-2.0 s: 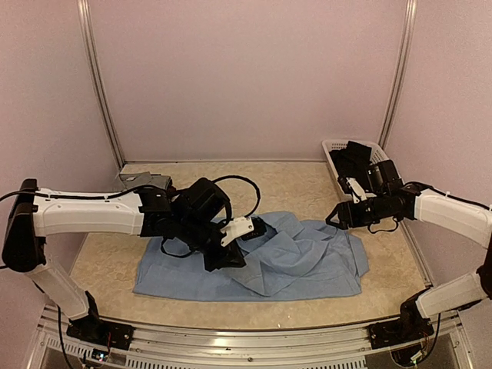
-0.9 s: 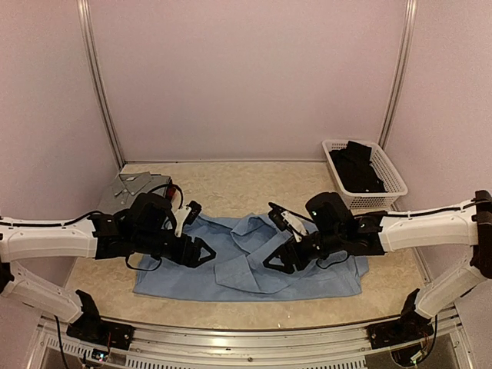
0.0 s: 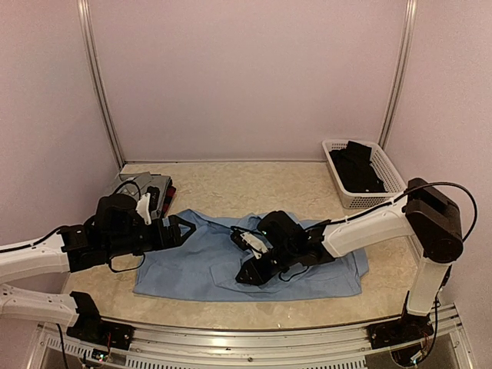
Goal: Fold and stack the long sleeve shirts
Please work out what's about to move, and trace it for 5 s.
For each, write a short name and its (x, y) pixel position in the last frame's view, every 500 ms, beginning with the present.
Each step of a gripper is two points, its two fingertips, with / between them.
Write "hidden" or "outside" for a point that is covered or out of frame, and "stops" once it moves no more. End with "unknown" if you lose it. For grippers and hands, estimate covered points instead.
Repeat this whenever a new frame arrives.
robot's left gripper: (172, 233)/(194, 227) (172, 235)/(194, 228) (173, 236)/(196, 229) (176, 241)/(196, 230) (196, 250)/(208, 229) (212, 256)/(220, 231) (213, 253)/(218, 228) (215, 258)/(218, 237) (214, 262)/(217, 247) (215, 263)/(218, 250) (215, 266)/(216, 261)
robot's right gripper: (237, 281)/(240, 278) (243, 279)/(250, 274) (243, 283)/(248, 280) (243, 272)/(243, 272) (240, 250)/(240, 250) (231, 251)/(231, 251) (232, 261)/(232, 261) (228, 270)/(228, 270) (231, 273)/(231, 273) (230, 278)/(230, 278) (232, 280)/(232, 280)

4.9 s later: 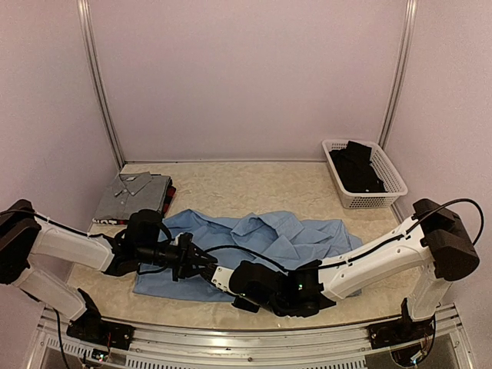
robot's left gripper: (215, 266)/(216, 261) (217, 259)/(217, 259) (223, 228)/(223, 228) (232, 198)/(233, 198) (259, 172)/(259, 172) (257, 168)/(257, 167) (271, 147)/(271, 147) (271, 148)/(271, 148) (272, 163)/(272, 163) (271, 183)/(271, 183) (263, 213)/(263, 213)
robot's right gripper: (232, 280)/(232, 280) (232, 280)/(233, 279) (233, 283)/(248, 260) (278, 236)/(302, 221) (311, 224)/(335, 218) (321, 238)/(343, 233) (310, 257)/(327, 250) (293, 256)/(310, 247) (282, 247)/(300, 238) (294, 241)/(316, 234) (318, 241)/(341, 236)

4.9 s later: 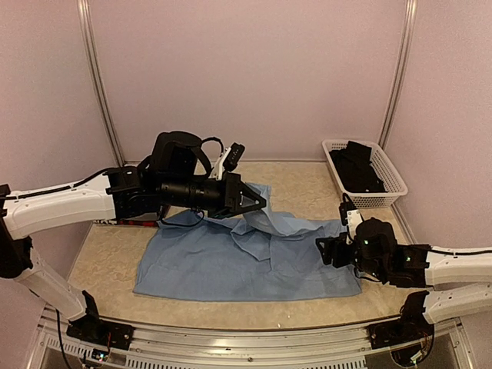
robot's left gripper: (265, 204)/(265, 204) (231, 258)/(231, 258) (201, 236)/(201, 236) (180, 254)/(180, 254) (171, 261)/(171, 261) (163, 269)/(163, 269) (159, 264)/(159, 264) (168, 259)/(168, 259) (155, 279)/(167, 276) (158, 265)/(186, 263) (184, 262)/(210, 263)
robot's right gripper: (316, 241)/(338, 236) (317, 245)/(341, 240) (318, 249)/(342, 245) (318, 255)/(341, 250) (319, 261)/(342, 255) (317, 268)/(339, 261) (316, 268)/(338, 262) (317, 269)/(339, 263) (317, 269)/(339, 263) (315, 262)/(336, 255) (303, 263)/(322, 256)

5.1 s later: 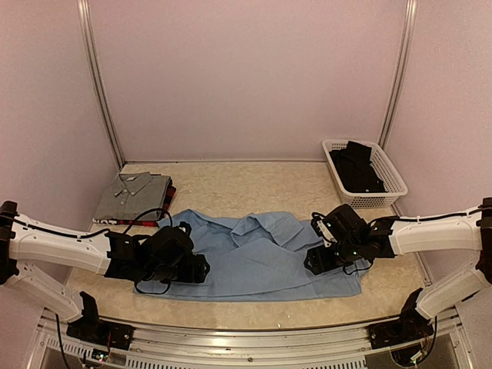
light blue long sleeve shirt: (251, 260) (251, 260) (252, 266) (253, 271) (253, 274) (253, 274) (253, 274) (255, 271) (257, 270) (257, 268) (261, 264)
robot's left gripper: (184, 267)/(209, 268) (185, 281)/(207, 282) (186, 294)/(208, 295) (175, 276)/(202, 279) (194, 235)/(220, 237) (193, 227)/(218, 226) (192, 229)/(217, 227) (185, 227)/(210, 225) (181, 228)/(204, 223) (184, 232)/(207, 226) (173, 230)/(197, 222)
robot's right gripper: (305, 265)/(324, 259) (309, 275)/(327, 271) (311, 285)/(329, 282) (321, 283)/(343, 277) (283, 246)/(305, 238) (264, 243)/(285, 232) (284, 239)/(290, 234) (321, 186)/(321, 186) (355, 163)/(355, 163) (361, 158)/(361, 158) (382, 148)/(382, 148)

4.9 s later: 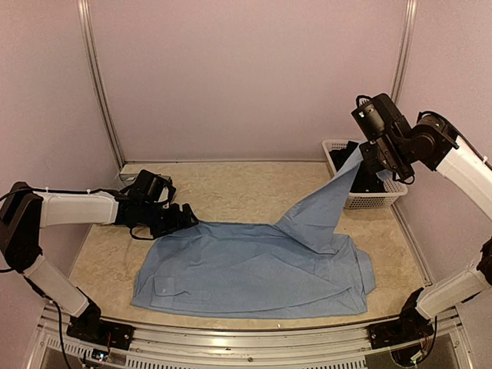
light blue long sleeve shirt: (261, 264) (261, 265) (260, 265) (259, 266) (260, 264) (260, 261) (261, 261) (262, 262) (262, 266) (258, 273) (258, 274)
robot's left gripper: (174, 230)/(198, 222) (170, 228)/(192, 222) (160, 208)/(184, 214) (170, 208)/(186, 226) (176, 224)/(179, 228) (172, 211)/(172, 211) (173, 225)/(173, 225) (172, 227)/(172, 227) (171, 250)/(171, 250) (167, 261)/(167, 261) (168, 268)/(168, 273)
robot's right gripper: (380, 149)/(380, 149) (383, 154)/(383, 154) (380, 154)/(380, 154) (375, 153)/(375, 153) (379, 148)/(379, 148) (388, 149)/(388, 149) (391, 149)/(391, 149) (395, 147)/(395, 147) (391, 155)/(391, 155) (383, 176)/(383, 176) (384, 181)/(384, 181)

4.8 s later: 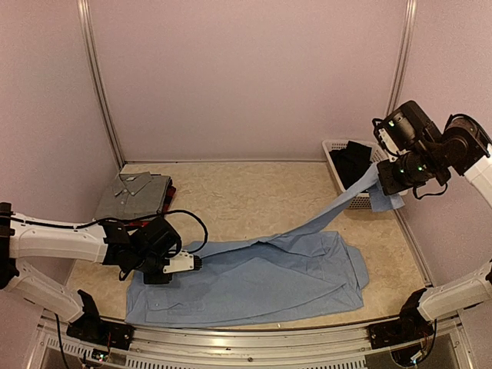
light blue long sleeve shirt: (258, 274) (258, 274) (251, 277) (247, 279) (246, 280) (247, 279) (261, 269) (267, 263) (273, 262) (277, 263) (277, 262)
robot's left gripper: (170, 267)/(170, 271) (171, 250)/(174, 265) (178, 221)/(196, 243) (170, 238)/(191, 253) (164, 232)/(186, 245) (166, 236)/(189, 247) (170, 236)/(191, 245) (173, 236)/(193, 240) (162, 227)/(183, 229) (181, 197)/(204, 201) (218, 194)/(241, 206)
robot's right gripper: (385, 179)/(385, 179) (384, 184)/(384, 184) (378, 210)/(378, 210) (348, 237)/(348, 237) (318, 251)/(318, 251) (314, 259)/(314, 259) (329, 247)/(329, 247) (333, 246)/(333, 246) (340, 246)/(340, 246) (342, 216)/(342, 216) (349, 209)/(349, 209)

